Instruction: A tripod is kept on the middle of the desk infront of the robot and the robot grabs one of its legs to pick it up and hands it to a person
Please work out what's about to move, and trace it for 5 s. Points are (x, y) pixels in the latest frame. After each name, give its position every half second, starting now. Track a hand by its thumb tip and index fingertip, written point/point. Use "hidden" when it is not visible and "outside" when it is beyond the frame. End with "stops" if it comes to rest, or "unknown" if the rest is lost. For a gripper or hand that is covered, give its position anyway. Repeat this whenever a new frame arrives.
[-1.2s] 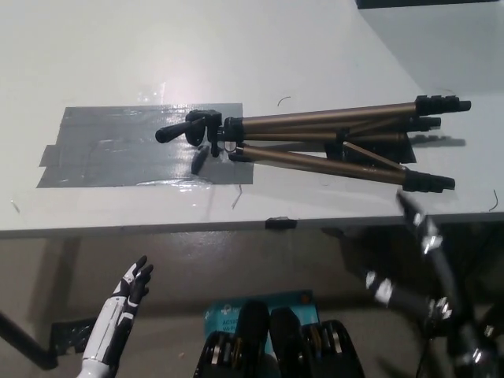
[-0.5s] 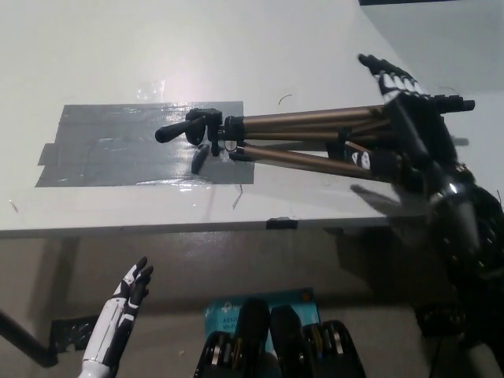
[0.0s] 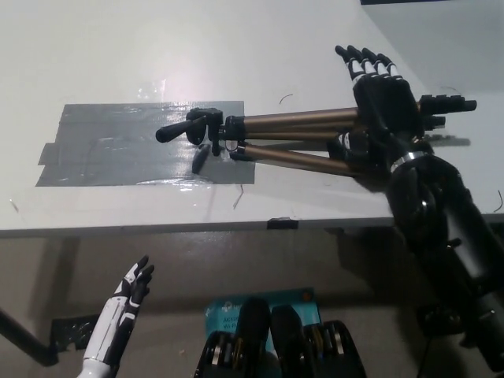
bronze and black tripod: (320, 140) (319, 137) (318, 132) (315, 116) (304, 83) (275, 69) (256, 76) (259, 64) (237, 25) hidden hidden
left robot hand: (148, 290)/(146, 257) (151, 288)/(149, 255) (151, 288)/(150, 256) (153, 287)/(151, 254) (161, 284)/(154, 247) (166, 283)/(156, 243) (169, 284)/(158, 243) (172, 287)/(160, 244) (175, 293)/(161, 245) (175, 296)/(161, 246) (167, 289)/(163, 252)
right robot hand: (338, 139)/(337, 48) (337, 136)/(340, 51) (342, 134)/(342, 83) (336, 125)/(338, 86) (322, 98)/(331, 42) (304, 80)/(304, 29) (295, 80)/(279, 36) (295, 72)/(285, 20) (283, 59)/(285, 3) (302, 101)/(297, 10) (353, 226)/(374, 140)
human hand: outside outside outside outside outside outside (280, 59)/(298, 90) (273, 51)/(301, 77) (247, 13)/(285, 40) outside outside

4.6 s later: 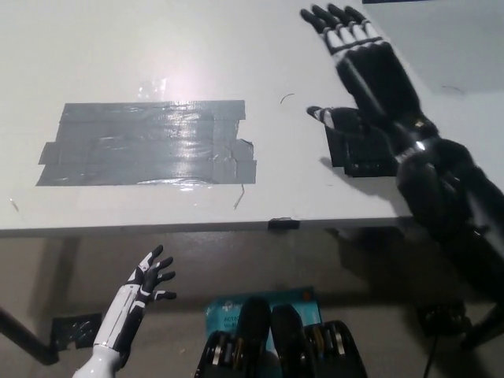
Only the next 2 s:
left robot hand: (176, 296)/(161, 246) (165, 287)/(164, 254) (173, 297)/(173, 265) (180, 304)/(179, 272) (178, 300)/(178, 269)
right robot hand: (308, 110)/(302, 12) (365, 255)/(392, 172) (352, 300)/(389, 221) (341, 336)/(384, 259) (337, 334)/(375, 253)

